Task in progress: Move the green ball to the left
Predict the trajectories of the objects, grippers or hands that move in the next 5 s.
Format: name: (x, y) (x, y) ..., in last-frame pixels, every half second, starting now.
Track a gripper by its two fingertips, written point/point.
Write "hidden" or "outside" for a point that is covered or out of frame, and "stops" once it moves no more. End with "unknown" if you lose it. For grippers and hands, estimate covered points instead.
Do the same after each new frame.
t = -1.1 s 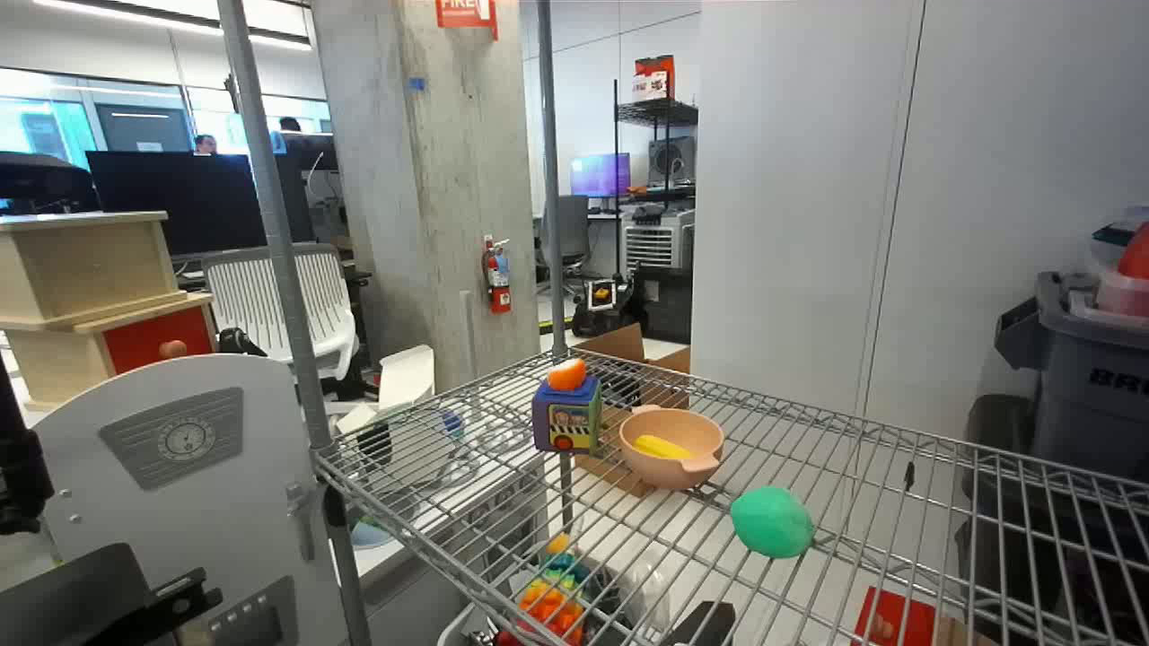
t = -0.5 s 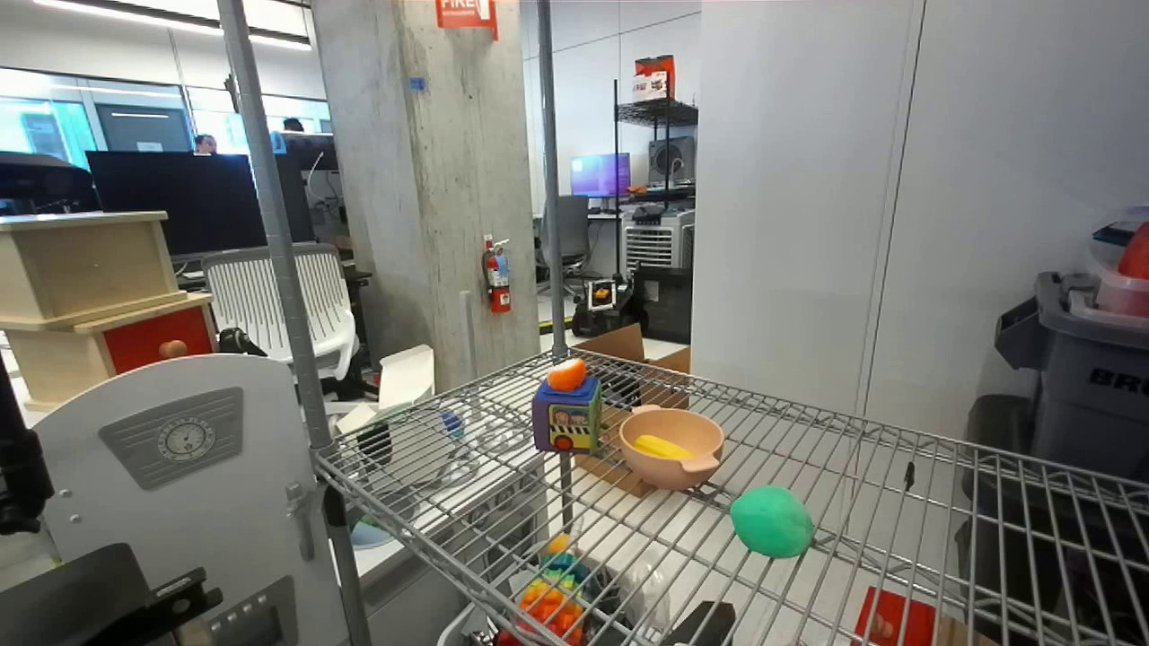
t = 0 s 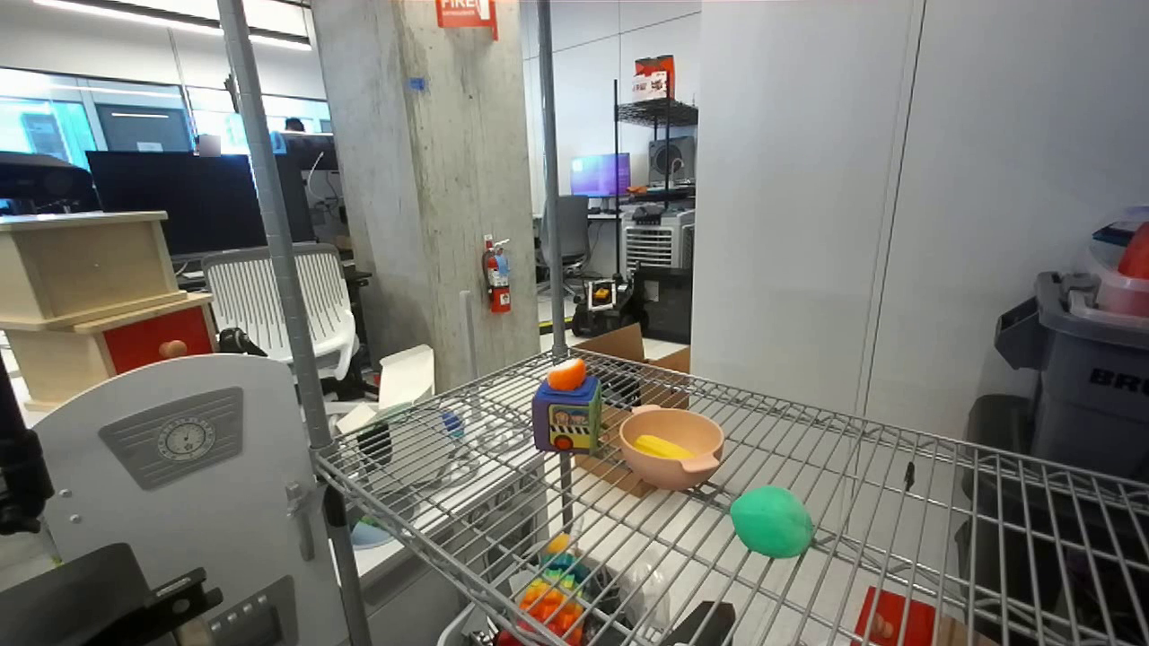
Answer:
gripper: outside outside (441, 232)/(410, 192) (712, 343)/(676, 275) (871, 439)/(850, 366) (805, 443)/(828, 404) (772, 464)/(814, 443) (770, 513)/(821, 498) (778, 523)/(829, 504) (757, 507)/(804, 486) (740, 513)/(789, 495)

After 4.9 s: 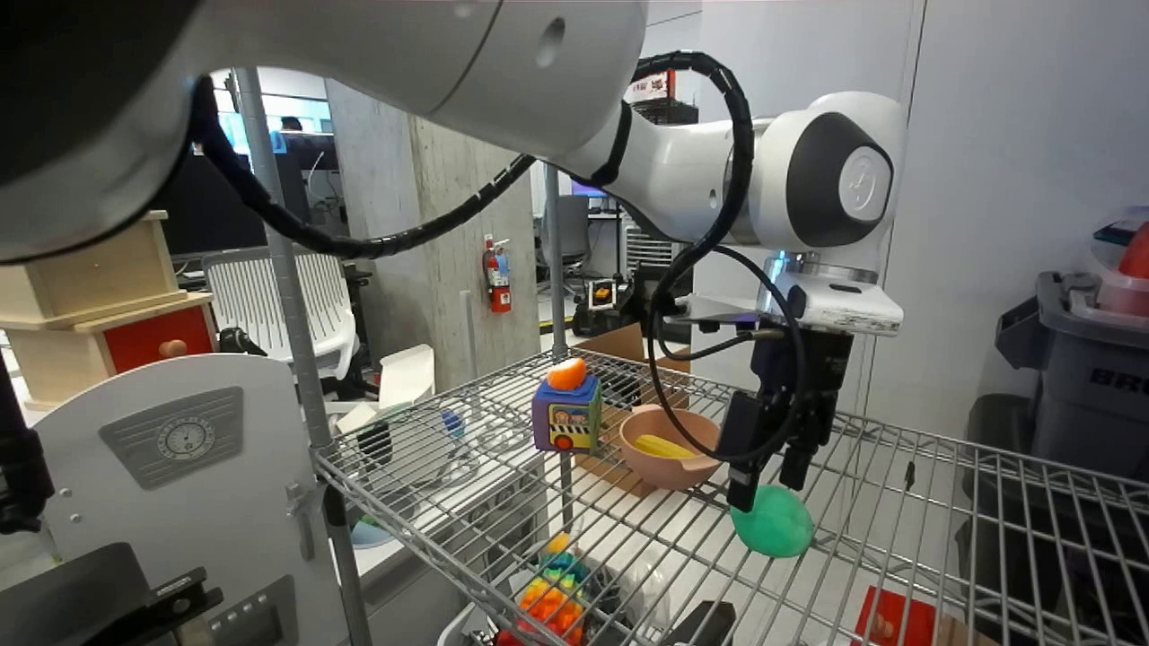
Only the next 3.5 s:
green ball: (772, 522) (762, 531) (717, 519) (618, 474) (520, 430) (491, 429) (487, 445) (483, 459)
gripper: (742, 508)/(789, 489) (743, 529)/(778, 522) (732, 519)/(746, 516) (634, 413)/(641, 412) (513, 397)/(518, 397) (473, 449)/(477, 448) (489, 446)/(499, 444) (498, 424)/(507, 420)

